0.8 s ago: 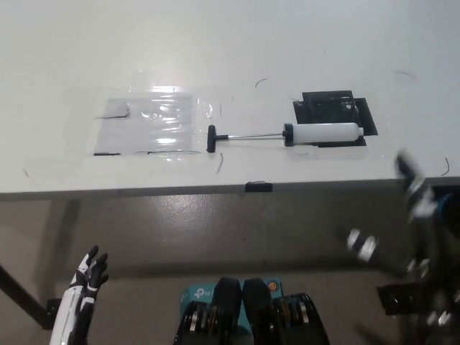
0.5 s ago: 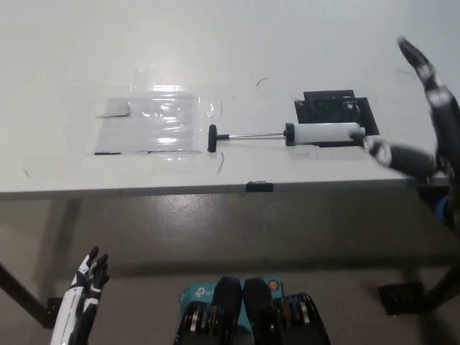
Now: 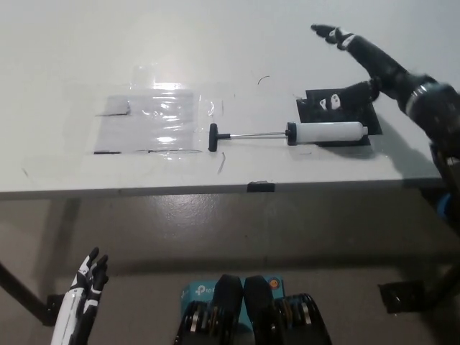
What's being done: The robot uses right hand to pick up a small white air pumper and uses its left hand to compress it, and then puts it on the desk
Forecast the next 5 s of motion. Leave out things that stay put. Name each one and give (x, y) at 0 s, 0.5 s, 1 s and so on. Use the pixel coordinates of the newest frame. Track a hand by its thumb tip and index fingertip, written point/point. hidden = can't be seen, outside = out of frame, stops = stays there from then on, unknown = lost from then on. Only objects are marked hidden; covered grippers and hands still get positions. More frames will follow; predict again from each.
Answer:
white air pump with black T-handle: (296, 134) (296, 134) (296, 134) (296, 134) (296, 134) (296, 128) (298, 101) (301, 96) (302, 105) (282, 127) (247, 155)
left robot hand: (103, 271)/(97, 249) (115, 274)/(99, 247) (120, 273)/(99, 243) (119, 281)/(98, 250) (118, 284)/(97, 254) (117, 280)/(96, 250) (116, 274)/(93, 243) (108, 268)/(89, 237) (83, 258)/(83, 220) (60, 202)/(77, 164) (64, 116)/(86, 80)
right robot hand: (310, 106)/(312, 27) (319, 124)/(313, 58) (319, 142)/(310, 84) (311, 155)/(302, 99) (307, 158)/(303, 103) (307, 152)/(308, 100) (311, 134)/(309, 91) (316, 123)/(310, 86) (317, 129)/(309, 94) (303, 151)/(287, 113) (285, 178)/(256, 135)

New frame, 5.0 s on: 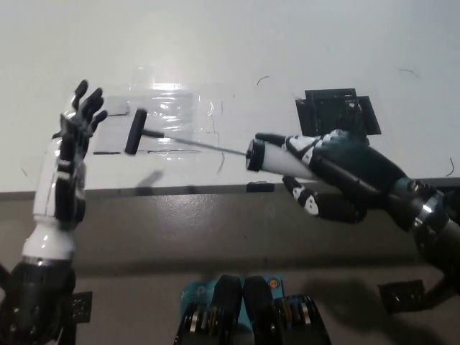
white air pump with black T-handle: (247, 155) (243, 180) (249, 182) (250, 190) (263, 196) (272, 178) (318, 92) (335, 84) (349, 101) (356, 109) (356, 110)
left robot hand: (64, 116)/(86, 80) (117, 107)/(140, 75) (136, 109)/(160, 79) (164, 132)/(188, 101) (206, 158)/(211, 111) (130, 163)/(140, 129) (84, 225)/(99, 186) (83, 267)/(101, 220) (86, 275)/(104, 227) (87, 277)/(105, 229) (89, 270)/(108, 225)
right robot hand: (285, 178)/(256, 135) (280, 203)/(250, 162) (279, 202)/(249, 162) (251, 205)/(220, 168) (258, 208)/(238, 178) (273, 194)/(238, 149) (319, 111)/(294, 69) (336, 101)/(315, 67) (336, 126)/(327, 80) (336, 82)/(340, 34) (329, 95)/(345, 11)

